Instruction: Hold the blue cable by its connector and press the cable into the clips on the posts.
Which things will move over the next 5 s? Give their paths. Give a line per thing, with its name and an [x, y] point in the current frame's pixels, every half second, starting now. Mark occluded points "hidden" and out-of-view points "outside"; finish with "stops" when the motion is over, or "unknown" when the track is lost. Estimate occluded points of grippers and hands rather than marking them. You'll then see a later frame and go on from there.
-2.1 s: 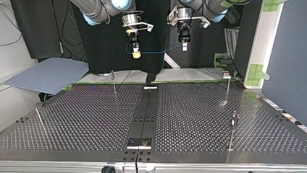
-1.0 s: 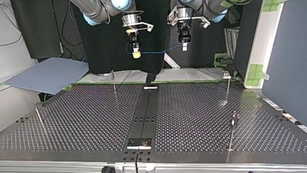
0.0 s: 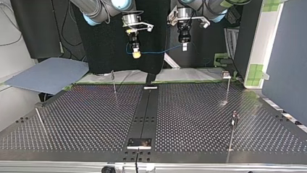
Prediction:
blue cable: [161, 52] [161, 52] [161, 52] [161, 52] [161, 52] [161, 52] [161, 52] [161, 52] [161, 52] [166, 51] [166, 49]
robot's right gripper: [137, 55] [137, 55] [137, 55] [137, 55] [137, 55] [137, 55] [137, 55] [137, 55] [137, 55] [144, 53] [146, 51]

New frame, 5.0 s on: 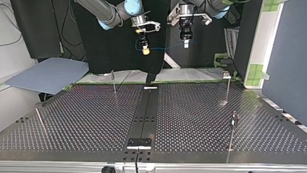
blue cable: [166, 49] [168, 54] [170, 58] [172, 64] [176, 73] [182, 76] [189, 80] [195, 84] [201, 86] [207, 89] [212, 96]
robot's left gripper: [186, 47] [188, 50] [193, 53] [198, 62] [206, 71] [214, 78] [223, 79] [234, 88] [240, 92] [249, 97] [260, 111]
robot's right gripper: [146, 51] [146, 53] [145, 59] [147, 68] [144, 78] [148, 83] [154, 85] [154, 86] [156, 85] [158, 87] [160, 92]

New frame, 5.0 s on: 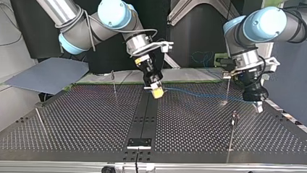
blue cable: [212, 96] [213, 105] [213, 107] [212, 109] [210, 110] [209, 110] [209, 111] [212, 112] [214, 113] [211, 113] [210, 112]
robot's left gripper: [260, 111] [262, 118] [262, 121] [261, 125] [260, 130] [262, 137] [265, 142] [267, 146] [269, 149] [265, 143] [262, 135]
robot's right gripper: [160, 92] [164, 99] [162, 101] [160, 102] [156, 104] [152, 109] [152, 118] [156, 120] [157, 123] [154, 124] [154, 124]

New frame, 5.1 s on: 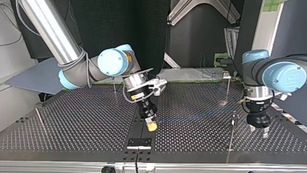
blue cable: [209, 112] [207, 112] [203, 104] [202, 106] [203, 108] [203, 108] [202, 108] [199, 105] [192, 102] [183, 98] [175, 93]
robot's left gripper: [260, 133] [258, 116] [244, 101] [241, 101] [242, 106] [241, 106] [241, 106] [229, 99] [212, 87] [193, 82] [188, 82]
robot's right gripper: [154, 124] [155, 123] [156, 123] [156, 122] [157, 122] [157, 122] [157, 121] [157, 121] [156, 121] [158, 120] [157, 117]

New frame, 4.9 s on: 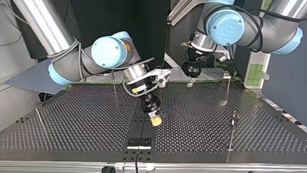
blue cable: [176, 95] [172, 89] [170, 85] [170, 85] [170, 85] [169, 85] [170, 88] [170, 90] [175, 94] [182, 97] [191, 99]
robot's left gripper: [187, 81] [193, 86] [189, 85] [182, 88] [175, 90] [172, 92] [169, 99] [174, 99] [181, 99] [195, 101] [209, 97]
robot's right gripper: [158, 118] [154, 104] [154, 103] [155, 102] [155, 102] [157, 102] [160, 101] stops

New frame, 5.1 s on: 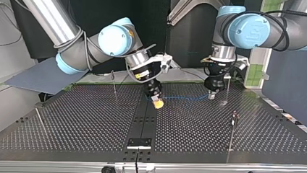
blue cable: [193, 99] [201, 99] [209, 102] [216, 105] [216, 107] [215, 109] [215, 111] [213, 113] [211, 112] [207, 116] [204, 119]
robot's left gripper: [213, 98] [226, 97] [239, 101] [252, 109] [254, 112] [252, 114] [253, 120] [257, 126] [260, 133] [255, 134] [257, 135]
robot's right gripper: [160, 101] [166, 99] [174, 97] [174, 103] [175, 105] [173, 105] [171, 107] [167, 109] [159, 113] [151, 117] [146, 120]

